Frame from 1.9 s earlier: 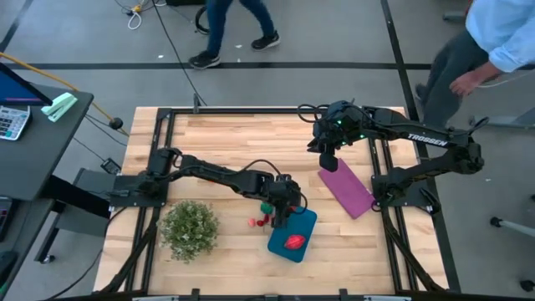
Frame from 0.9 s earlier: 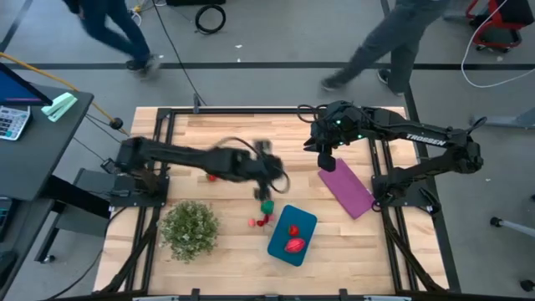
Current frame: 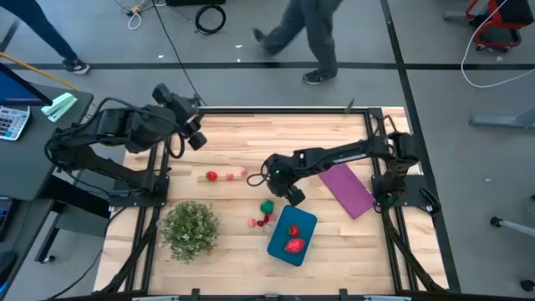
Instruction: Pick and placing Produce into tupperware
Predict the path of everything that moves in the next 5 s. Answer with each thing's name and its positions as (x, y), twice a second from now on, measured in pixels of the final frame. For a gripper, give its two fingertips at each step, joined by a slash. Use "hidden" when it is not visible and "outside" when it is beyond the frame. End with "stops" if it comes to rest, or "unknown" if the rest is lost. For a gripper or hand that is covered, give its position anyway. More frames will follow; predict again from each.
teal tupperware: (293, 236) (293, 236) (303, 233) (304, 231) (306, 229) stops
large pinkish-red oval fruit: (294, 246) (294, 246) (308, 242) (308, 231) (307, 219) (307, 217) (305, 217) (305, 215) (305, 214) (305, 214) hidden
red strawberry: (293, 230) (293, 231) (300, 228) (297, 224) (295, 219) (295, 218) (294, 219) stops
robot's right gripper: (277, 194)/(269, 183) (272, 209)/(263, 197) (267, 211)/(258, 200) (267, 207)/(259, 195) (263, 206)/(255, 194) (268, 212)/(258, 201) (262, 211)/(252, 201) (263, 209)/(254, 199) (263, 200)/(256, 190) (291, 198)/(289, 187) (317, 232)/(314, 220)

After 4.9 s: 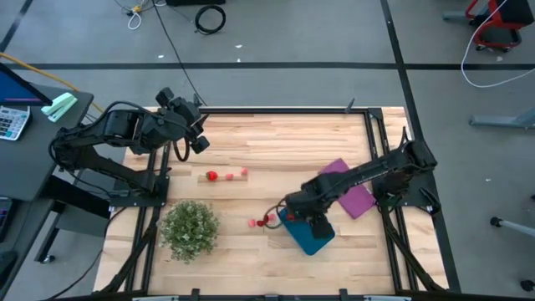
robot's left gripper: (202, 105)/(209, 114) (202, 105)/(209, 114) (202, 105)/(209, 114) (202, 105)/(209, 114) (214, 126)/(218, 136) (213, 137)/(216, 146) (207, 143)/(209, 151) (199, 163)/(200, 170) (207, 161)/(209, 167) (207, 160)/(211, 171) (215, 170)/(217, 183)
robot's right gripper: (314, 225)/(311, 214) (311, 243)/(306, 231) (308, 247)/(303, 235) (306, 245)/(299, 231) (298, 216)/(293, 202) (289, 187)/(288, 174) (291, 158)/(295, 145) (301, 134)/(309, 122) stops

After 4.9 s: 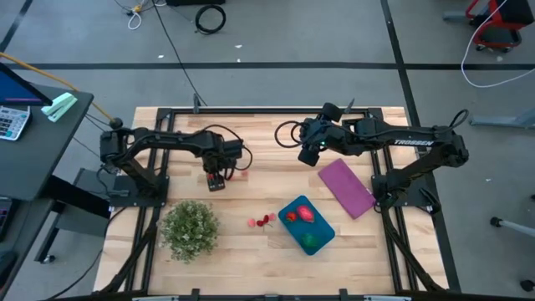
red strawberry: (211, 176) (211, 176) hidden hidden hidden (264, 174) (282, 190) (294, 203) (294, 206) (295, 209) (295, 211)
robot's left gripper: (215, 169)/(217, 182) (211, 167)/(213, 180) (207, 168)/(209, 180) (209, 167)/(211, 179) (210, 168)/(212, 176) (243, 166)/(244, 174) (287, 188)/(285, 199) (306, 201)/(305, 212) (304, 204)/(304, 215) (306, 196)/(305, 209) (259, 141)/(260, 151)
robot's right gripper: (300, 136)/(306, 123) (300, 136)/(306, 123) (300, 136)/(306, 123) (300, 136)/(306, 123) (300, 136)/(306, 123) (300, 136)/(306, 123) (303, 127)/(310, 114) (305, 119)/(313, 107) (305, 119)/(313, 107) (305, 120)/(313, 107) (305, 141)/(310, 128)

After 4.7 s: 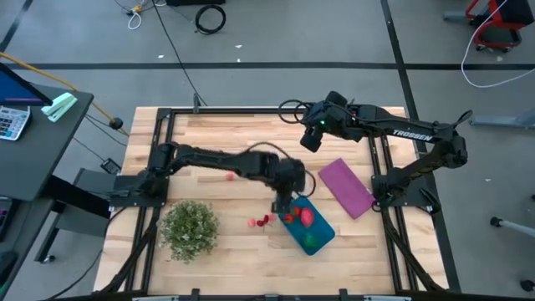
robot's left gripper: (296, 187)/(294, 199) (252, 123)/(254, 132) (218, 88)/(222, 95) (212, 81)/(215, 86) stops
robot's right gripper: (304, 125)/(311, 112) (303, 147)/(308, 135) (281, 194)/(279, 181) (265, 211)/(261, 199) (261, 218)/(259, 208) (267, 226)/(265, 215) (273, 219)/(270, 209) (274, 220)/(273, 210) (270, 224)/(268, 213) (271, 221)/(270, 211) (275, 220)/(274, 212)

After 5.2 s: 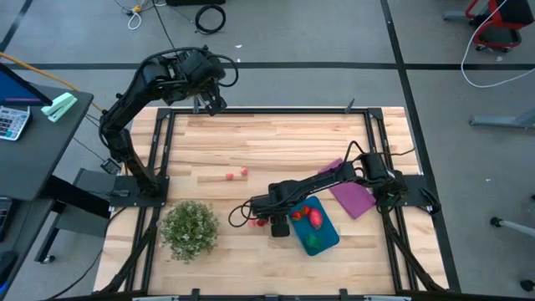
robot's left gripper: (212, 77)/(215, 83) (212, 77)/(215, 83) (212, 77)/(215, 83) (212, 77)/(215, 83) (213, 78)/(216, 84) (228, 119)/(230, 125) (236, 152)/(235, 157) (242, 162)/(241, 167) (245, 170)/(242, 177) (247, 168)/(242, 179) (244, 160)/(241, 172)
robot's right gripper: (276, 219)/(275, 212) (275, 214)/(276, 211) (301, 219)/(302, 215) (302, 226)/(303, 218) (298, 220)/(301, 210) (293, 191)/(297, 182) (291, 181)/(297, 172) (302, 166)/(309, 158) stops

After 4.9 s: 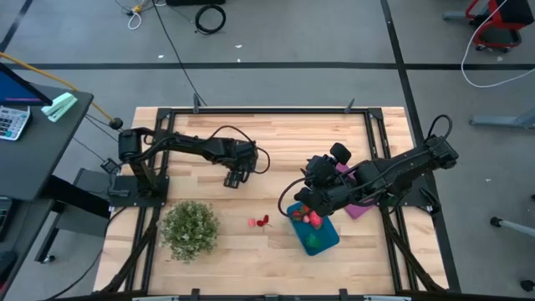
robot's left gripper: (245, 162)/(242, 174) (242, 156)/(240, 166) (241, 160)/(240, 167) (262, 176)/(262, 176) (288, 205)/(287, 206) (304, 217)/(304, 218) (303, 214)/(301, 221) (285, 191)/(282, 201) (239, 179)/(239, 189) (226, 169)/(227, 177) (230, 170)/(230, 177)

